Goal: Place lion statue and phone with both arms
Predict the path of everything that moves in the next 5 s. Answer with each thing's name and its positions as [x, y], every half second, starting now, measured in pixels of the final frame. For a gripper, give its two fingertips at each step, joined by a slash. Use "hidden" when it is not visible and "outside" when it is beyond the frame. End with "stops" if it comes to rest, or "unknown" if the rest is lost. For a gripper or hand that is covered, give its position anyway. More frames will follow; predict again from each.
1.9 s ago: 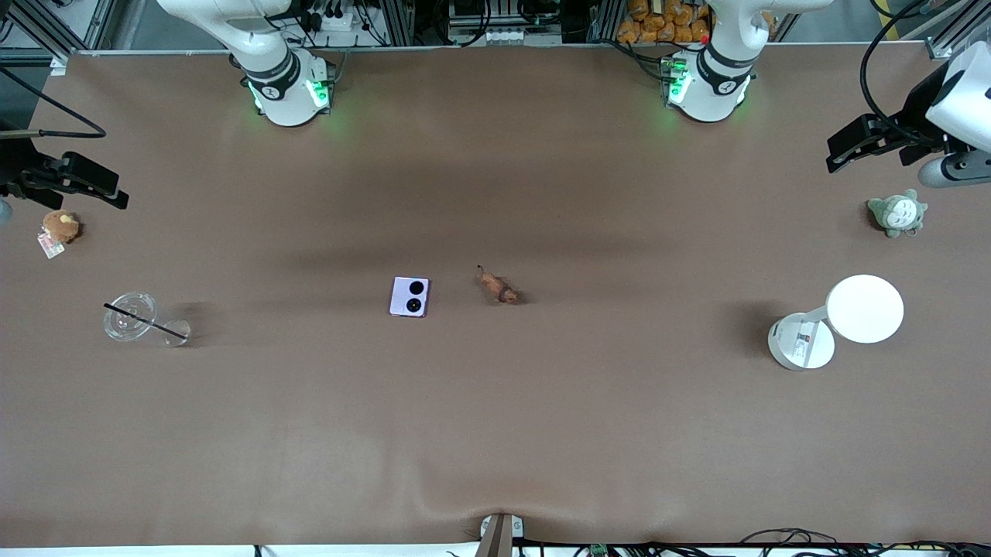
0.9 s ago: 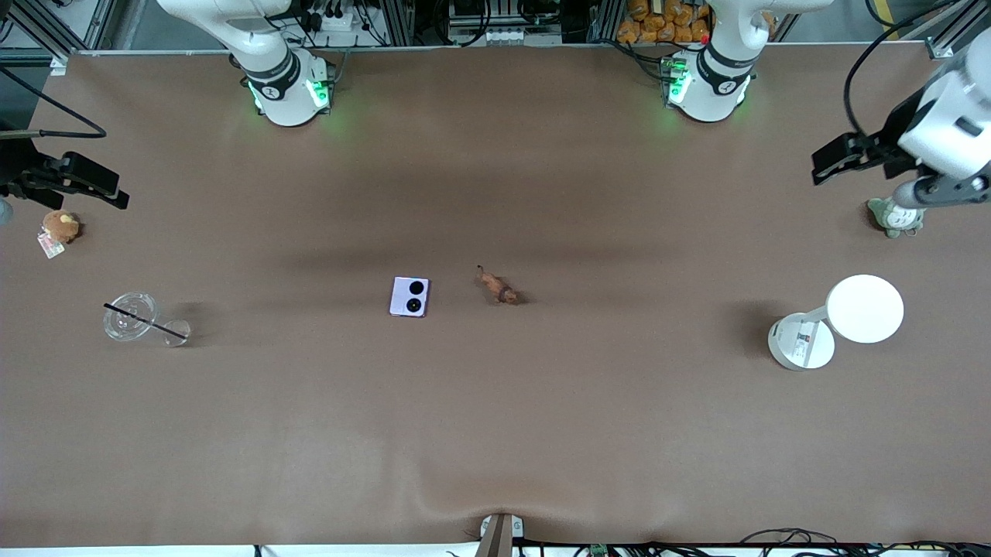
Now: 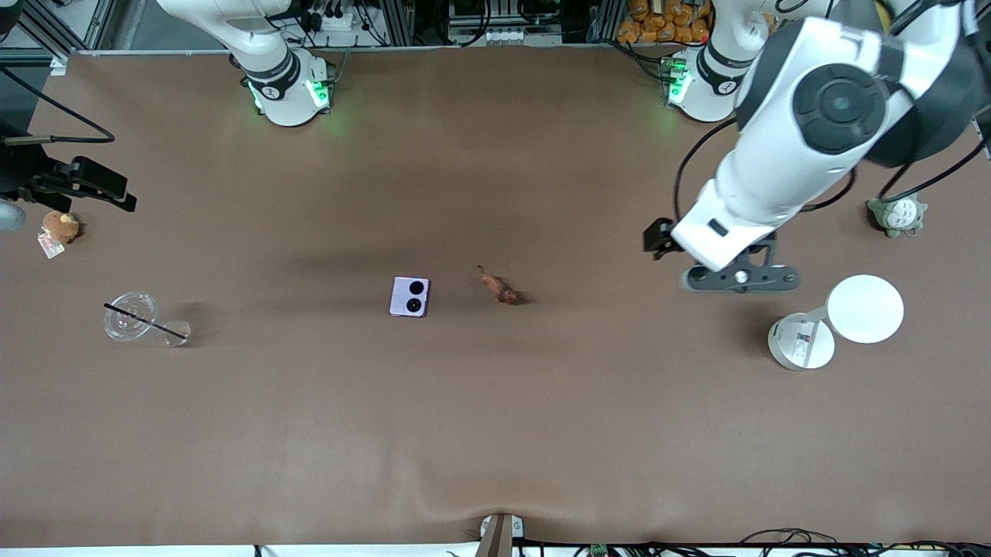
robot's left gripper: [660, 255]/[720, 255] [607, 260]/[666, 262] [569, 265]/[625, 267] [508, 266]/[557, 264] [486, 276]/[527, 263] [478, 290]/[514, 273] [481, 291]/[513, 275] [482, 295]/[511, 281] [488, 296]/[503, 290] [517, 332]/[533, 327] [576, 346]/[594, 342]
robot's right gripper: [73, 207]/[134, 206] [76, 203]/[136, 202] [76, 202]/[136, 201] [81, 220]/[139, 220] [87, 227]/[145, 227] [168, 294]/[222, 289] [243, 339]/[291, 332] [323, 323]/[368, 320] [353, 310]/[394, 312] [384, 306]/[423, 305] [382, 308]/[421, 306]

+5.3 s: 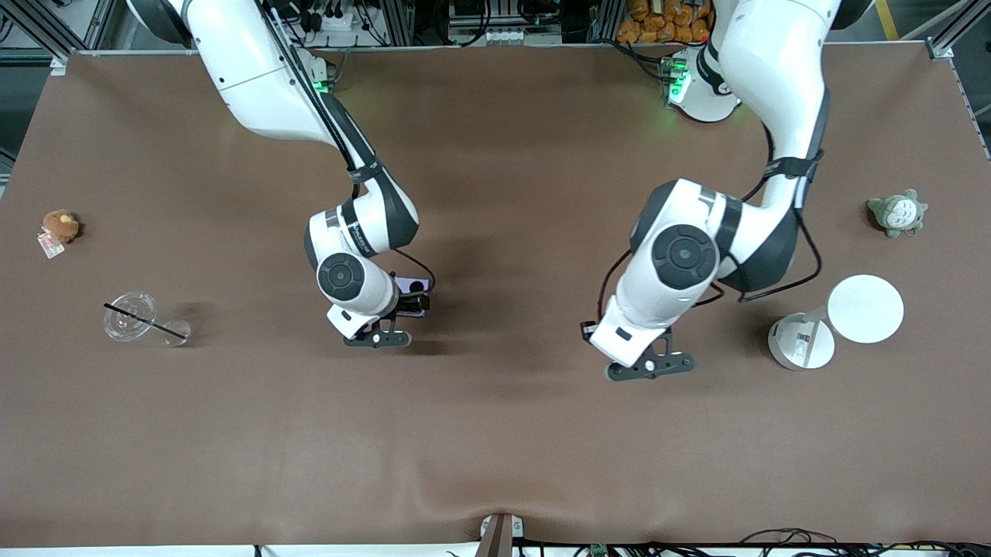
lavender flip phone: [409, 297] [409, 297] [409, 297] [409, 297] [409, 297] [409, 297] [368, 314] [286, 343] [233, 359] [221, 362] [224, 355]
robot's left gripper: [601, 344]/[620, 341] [652, 345]/[671, 344] [695, 340]/[713, 340] [725, 352]/[742, 353] [737, 352]/[753, 355] [732, 350]/[748, 352] [732, 350]/[753, 353] [725, 351]/[769, 358] [725, 333]/[773, 338] [722, 305]/[775, 307] [749, 273]/[810, 275]
robot's right gripper: [379, 303]/[418, 303] [381, 302]/[420, 304] [386, 301]/[425, 302] [385, 301]/[424, 301] [390, 297]/[429, 297] [392, 297]/[426, 297] [372, 310]/[406, 312] [255, 348]/[292, 349] [211, 359]/[248, 359] [207, 362]/[241, 363] [203, 350]/[236, 352]

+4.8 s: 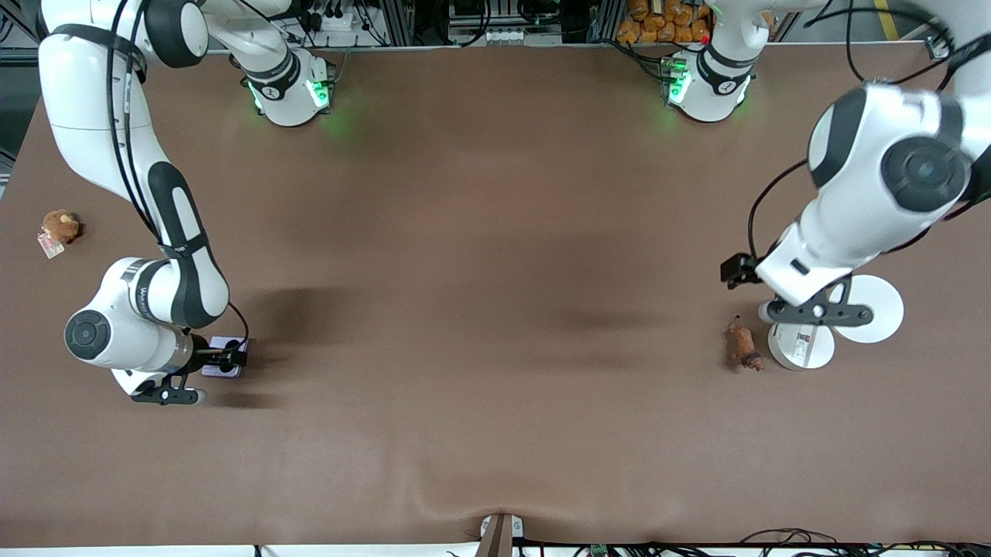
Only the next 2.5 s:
robot's left gripper: [732, 287]/[788, 290] [766, 263]/[830, 264] [810, 236]/[878, 233] [834, 209]/[902, 202] [842, 161]/[909, 154] [822, 162]/[888, 156]
robot's right gripper: [208, 355]/[242, 357] [202, 346]/[234, 349] [200, 343]/[238, 346] [181, 370]/[222, 373] [120, 379]/[169, 381] [55, 287]/[112, 287]

